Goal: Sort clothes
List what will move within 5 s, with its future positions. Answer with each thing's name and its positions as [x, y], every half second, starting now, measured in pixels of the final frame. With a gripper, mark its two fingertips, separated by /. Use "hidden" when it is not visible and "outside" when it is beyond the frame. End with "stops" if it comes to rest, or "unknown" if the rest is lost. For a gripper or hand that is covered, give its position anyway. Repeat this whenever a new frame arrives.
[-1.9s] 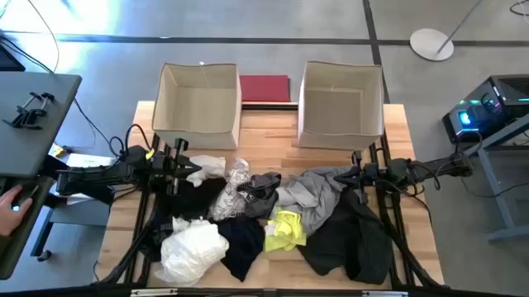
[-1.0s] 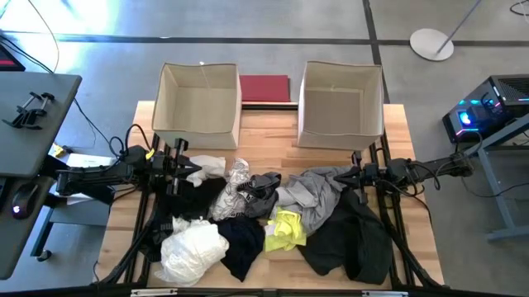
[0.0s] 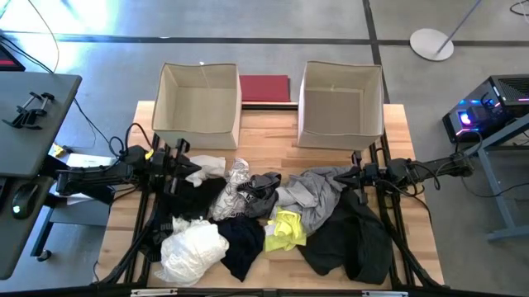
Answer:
grey-white patterned cloth: [231, 193] [231, 193] [231, 193] [231, 193] [231, 193] [231, 193] [231, 192] [225, 163] [213, 117] [172, 72] [195, 92]
robot's left gripper: [201, 169]/[201, 169] [177, 154]/[177, 154] [224, 161]/[224, 161] [251, 192]/[251, 192] [236, 204]/[237, 205] [227, 195]/[235, 201] [226, 199]/[230, 202] [230, 178]/[230, 178] [195, 112]/[195, 112] [156, 65]/[156, 65] [192, 83]/[192, 83]

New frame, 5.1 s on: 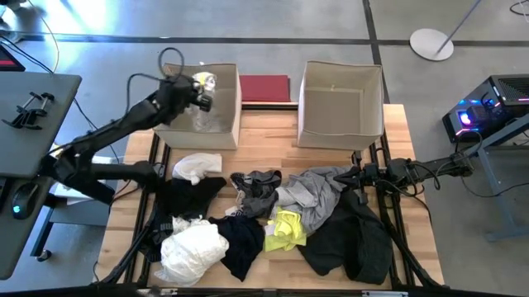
grey-white patterned cloth: [203, 99] [211, 115] stops
small white cloth: [197, 167] [197, 167] [197, 167] [197, 167] [197, 167] [197, 167] [197, 166] [200, 165] [218, 164] [234, 157] [232, 139]
robot's left gripper: [198, 87]/[198, 87] [209, 111]/[209, 111] [205, 100]/[213, 102] [218, 93]/[223, 98] [236, 170]/[238, 173] [193, 173]/[197, 175] [185, 171]/[197, 175] [195, 175]/[197, 176] [218, 173]/[218, 174] [238, 165]/[238, 165] [230, 113]/[230, 113]

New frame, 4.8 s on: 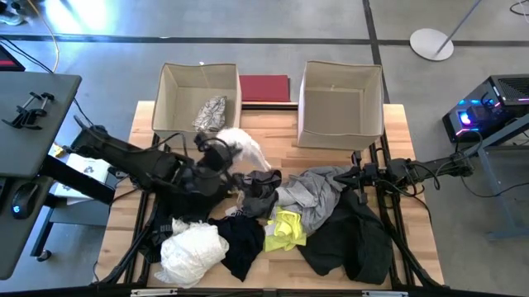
small white cloth: [242, 146] [218, 128] [198, 114] [195, 117] [193, 120] stops
large grey garment: [315, 196] [315, 196] [315, 196] [315, 196] [315, 196] [315, 196] [315, 196] [314, 196] [312, 196] [300, 183] [285, 176]
small light grey garment: [288, 198] [288, 198] [288, 198] [288, 198] [288, 198] [288, 198] [288, 198] [288, 198] [288, 198] [284, 198] [275, 197]
robot's left gripper: [238, 141]/[238, 141] [215, 87]/[216, 87] [196, 107]/[197, 107] [194, 95]/[204, 99] [221, 97]/[230, 105] [246, 158]/[253, 170] [241, 168]/[249, 177] [236, 165]/[245, 174] [236, 165]/[246, 174] [249, 170]/[257, 181] [277, 164]/[282, 179]
robot's right gripper: [333, 178]/[333, 178] [333, 178]/[333, 178] [333, 178]/[333, 178] [333, 178]/[333, 178] [333, 178]/[333, 178] [333, 178]/[333, 178] [341, 172]/[341, 172] [325, 184]/[325, 178] [321, 194]/[323, 185] [305, 168]/[305, 167] [289, 160]/[289, 160]

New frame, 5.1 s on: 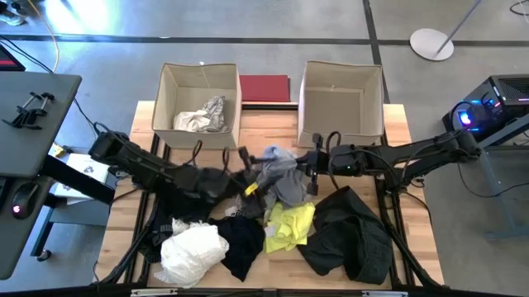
large grey garment: [283, 176] [287, 181] [290, 184] [276, 164] [232, 120] [203, 94] [205, 102] [207, 111] stops
large black garment: [350, 238] [350, 238] [350, 238] [350, 238] [350, 238] [350, 238] [350, 238] [350, 238] [350, 238] [346, 235] [339, 231]
small light grey garment: [274, 196] [269, 195] [269, 195] [262, 194] [262, 190] stops
robot's left gripper: [278, 157]/[283, 173] [292, 164]/[294, 182] [300, 177]/[301, 187] [277, 152]/[277, 152] [210, 67]/[211, 68] [203, 95]/[204, 95] [211, 113]/[219, 118] [190, 94]/[203, 101] [210, 105]/[220, 117] [233, 148]/[240, 160] [234, 157]/[240, 171]
robot's right gripper: [288, 164]/[288, 164] [288, 168]/[288, 168] [291, 167]/[291, 167] [316, 169]/[319, 157] [320, 175]/[324, 164] [319, 184]/[322, 173] [321, 192]/[323, 180] [330, 213]/[327, 200] [345, 239]/[343, 227] [354, 236]/[358, 220] [337, 226]/[341, 215]

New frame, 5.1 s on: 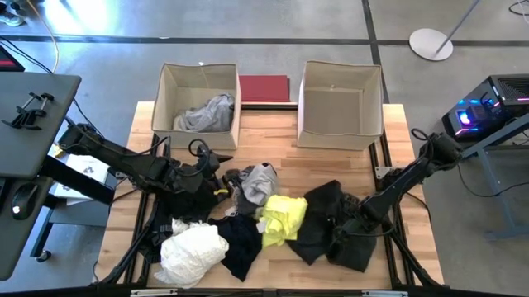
large black garment: [333, 227] [332, 211] [329, 132] [376, 76] [337, 97] [336, 112] stops
yellow cloth: [282, 219] [278, 210] [281, 205] stops
robot's left gripper: [234, 158]/[240, 171] [234, 158]/[240, 172] [234, 158]/[240, 172] [234, 157]/[241, 171] [234, 157]/[241, 170] [234, 157]/[241, 171] [234, 157]/[241, 171] [234, 157]/[241, 170] [234, 156]/[241, 169] [238, 156]/[245, 169] [258, 168]/[263, 184]
robot's right gripper: [333, 222]/[335, 215] [339, 199]/[339, 197] [349, 127]/[351, 125] [385, 75]/[387, 73] [341, 96]/[343, 95] [339, 122]/[341, 120] [343, 112]/[352, 105] [331, 125]/[337, 114] [301, 199]/[298, 185] [282, 214]/[277, 197] [284, 210]/[282, 197]

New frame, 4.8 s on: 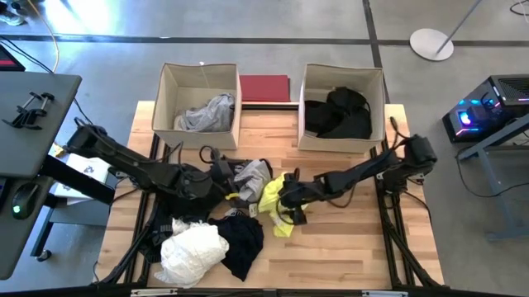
yellow cloth: [281, 203] [287, 205] [293, 207] [298, 209] [302, 209] [306, 209] [289, 182] [242, 113] [218, 89] [210, 95] [202, 101]
robot's left gripper: [248, 162]/[254, 176] [261, 176]/[265, 193] [261, 199]/[263, 217] [290, 200]/[290, 218] [308, 199]/[308, 217] [307, 208]/[307, 209] [294, 197]/[294, 197] [242, 122]/[242, 122] [204, 89]/[205, 89] [202, 111]/[203, 111] [191, 96]/[200, 99]
robot's right gripper: [282, 211]/[279, 195] [287, 203]/[287, 201] [301, 204]/[301, 201] [305, 205]/[305, 203] [306, 208]/[305, 205] [307, 208]/[305, 199] [327, 201]/[323, 186] [321, 207]/[319, 192] [316, 212]/[315, 197] stops

